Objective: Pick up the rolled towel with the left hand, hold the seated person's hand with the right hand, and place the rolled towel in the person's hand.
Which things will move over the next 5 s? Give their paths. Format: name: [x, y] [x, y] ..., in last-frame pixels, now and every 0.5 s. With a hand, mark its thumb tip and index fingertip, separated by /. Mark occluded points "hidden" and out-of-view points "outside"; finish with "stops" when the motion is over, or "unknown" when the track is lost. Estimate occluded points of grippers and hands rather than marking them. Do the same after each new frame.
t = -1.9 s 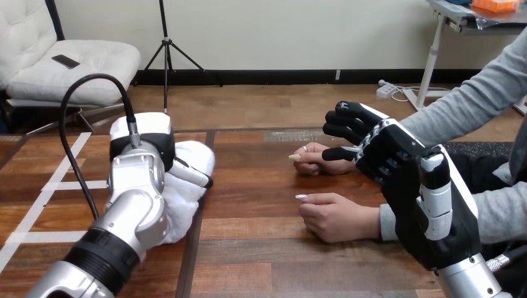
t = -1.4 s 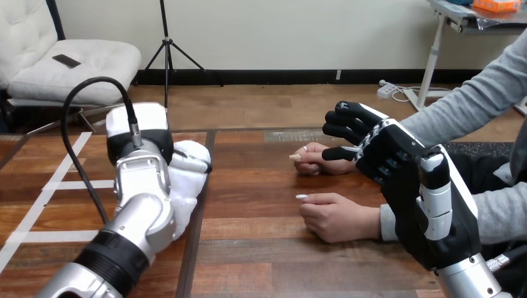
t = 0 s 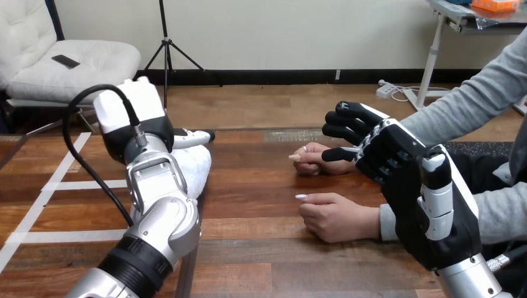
left robot hand: [212, 136]/[144, 80] [209, 134]/[137, 84] [207, 139]/[133, 99] [210, 157]/[150, 137] [217, 170]/[158, 151] [222, 180]/[165, 163] [220, 186]/[165, 165] [214, 192]/[166, 164] [208, 198]/[167, 164] [205, 201]/[166, 163] [205, 203]/[167, 163]
right robot hand: [432, 153]/[338, 107] [432, 154]/[338, 108] [431, 154]/[337, 109] [429, 155]/[336, 109] [430, 158]/[338, 109] [431, 162]/[341, 109] [432, 165]/[343, 109] [435, 164]/[344, 109] [438, 164]/[346, 108] [443, 162]/[349, 107] [446, 162]/[351, 107]

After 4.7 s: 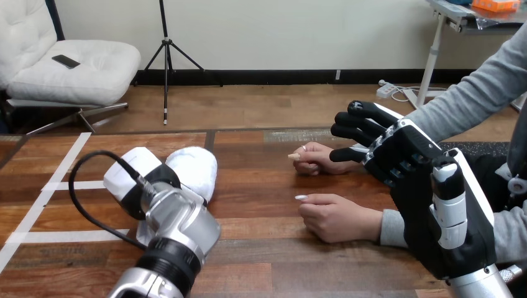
rolled white towel: [177, 196] [179, 198] [179, 198] [179, 198] [179, 199] [183, 199] [192, 203] [203, 209] [210, 204] [210, 183] [211, 161]
left robot hand: [204, 202]/[166, 163] [206, 204]/[168, 164] [206, 205]/[169, 165] [206, 206]/[169, 166] [205, 208]/[169, 168] [206, 207]/[173, 171] [214, 210]/[183, 176] [225, 215]/[194, 180] [231, 211]/[199, 174] [231, 193]/[195, 153] [231, 175]/[191, 132]
right robot hand: [445, 161]/[350, 107] [447, 162]/[352, 106] [448, 163]/[355, 107] [443, 165]/[354, 110] [423, 173]/[347, 118] [402, 187]/[340, 138] [396, 195]/[342, 149] [395, 202]/[347, 157] [390, 206]/[351, 159] [381, 207]/[354, 154] [372, 208]/[357, 149]

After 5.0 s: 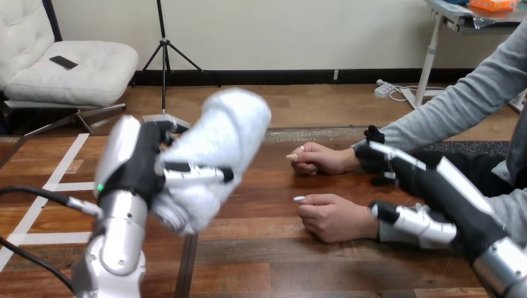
rolled white towel: [211, 161] [209, 150] [209, 153] [210, 156] stops
left robot hand: [231, 175]/[191, 132] [229, 166]/[191, 119] [228, 169]/[192, 122] [229, 172]/[193, 125] [233, 174]/[197, 126] stops
right robot hand: [372, 208]/[357, 149] [371, 195]/[357, 128] [368, 197]/[357, 128] [363, 203]/[355, 135] [358, 211]/[348, 143] [355, 219]/[346, 156] [351, 231]/[343, 168] [351, 237]/[341, 172] [360, 241]/[348, 177] [365, 240]/[356, 179] [366, 240]/[356, 179]
person's left hand (nearer): [295, 198]/[301, 212] [297, 199]/[303, 213] [292, 203]/[299, 215] [284, 210]/[292, 219] [285, 209]/[293, 219] [284, 211]/[292, 219] [290, 206]/[296, 217] [296, 210]/[300, 222] [296, 203]/[300, 216] [302, 192]/[301, 207] [296, 202]/[299, 216]
person's right hand (farther, with ring): [287, 157]/[296, 165] [289, 157]/[297, 165] [288, 157]/[297, 165] [292, 161]/[299, 169] [319, 179]/[318, 187] [360, 196]/[349, 195] [342, 195]/[319, 195] [330, 197]/[314, 202] [335, 198]/[319, 200] [335, 194]/[319, 194] [304, 179]/[288, 178]

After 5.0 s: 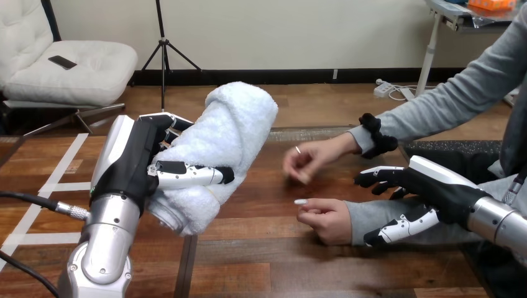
rolled white towel: [213, 158] [213, 158] [212, 159] [212, 159] [212, 159] [209, 162] [208, 165] [208, 166] [207, 168] stops
left robot hand: [232, 175]/[198, 126] [232, 175]/[198, 127] [232, 176]/[197, 127] [232, 176]/[197, 127] [231, 176]/[197, 127] [229, 179]/[195, 130] [228, 181]/[194, 133] [227, 183]/[194, 134] [227, 184]/[193, 136] [227, 186]/[192, 137] [225, 187]/[190, 139]
right robot hand: [366, 240]/[356, 179] [367, 240]/[356, 178] [369, 246]/[357, 184] [372, 248]/[360, 187] [375, 250]/[362, 191] [378, 252]/[363, 196] [380, 254]/[365, 199] [382, 255]/[367, 201] [383, 255]/[370, 202] [384, 255]/[373, 202] [384, 254]/[375, 202]
person's right hand (farther, with ring): [304, 179]/[288, 178] [289, 162]/[291, 170] [287, 156]/[293, 169] stops

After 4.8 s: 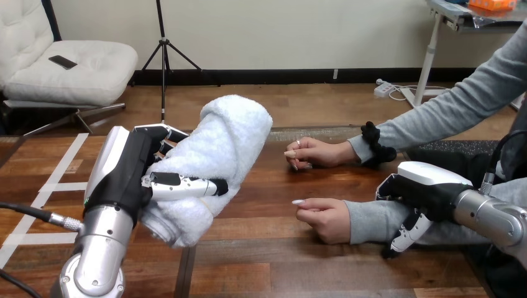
right robot hand: [385, 255]/[375, 203] [382, 253]/[375, 202] [381, 251]/[375, 201] [379, 249]/[374, 199] [379, 245]/[374, 196] [378, 242]/[374, 193] [373, 233]/[373, 191] [368, 223]/[373, 187] [365, 219]/[375, 184] [366, 218]/[375, 181] [366, 216]/[374, 178]
person's left hand (nearer): [293, 202]/[297, 214] [292, 202]/[297, 215] [292, 200]/[297, 212] [293, 195]/[299, 207] [297, 183]/[302, 196] [300, 176]/[306, 190] [298, 175]/[303, 190] [296, 168]/[300, 183] [297, 160]/[299, 174] [299, 157]/[297, 170] [298, 153]/[293, 166]

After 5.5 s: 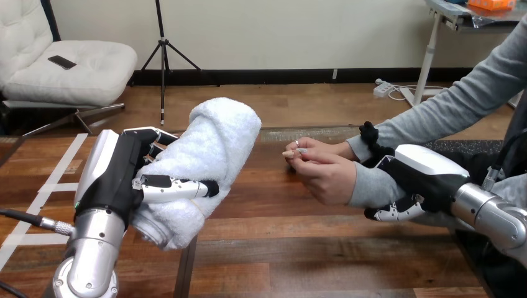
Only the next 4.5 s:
rolled white towel: [198, 173] [198, 173] [198, 173] [198, 173] [198, 168] [201, 156] [201, 142] [202, 138] stops
left robot hand: [217, 189]/[183, 140] [217, 189]/[183, 140] [217, 189]/[183, 140] [217, 189]/[183, 140] [218, 184]/[184, 135] [220, 174]/[185, 125] [221, 162]/[183, 114] [222, 158]/[182, 110] stops
right robot hand: [366, 213]/[374, 175] [366, 212]/[374, 174] [364, 211]/[373, 172] [363, 209]/[371, 169] [360, 205]/[370, 164] [358, 201]/[368, 159] [357, 199]/[368, 157] [356, 199]/[367, 156] [351, 199]/[367, 156] [348, 197]/[367, 156]
person's left hand (nearer): [298, 150]/[290, 162] [294, 152]/[288, 163] [293, 151]/[286, 160] [292, 149]/[284, 156] [289, 145]/[282, 152] [286, 140]/[278, 149] [283, 138]/[271, 155] [280, 140]/[267, 162] stops

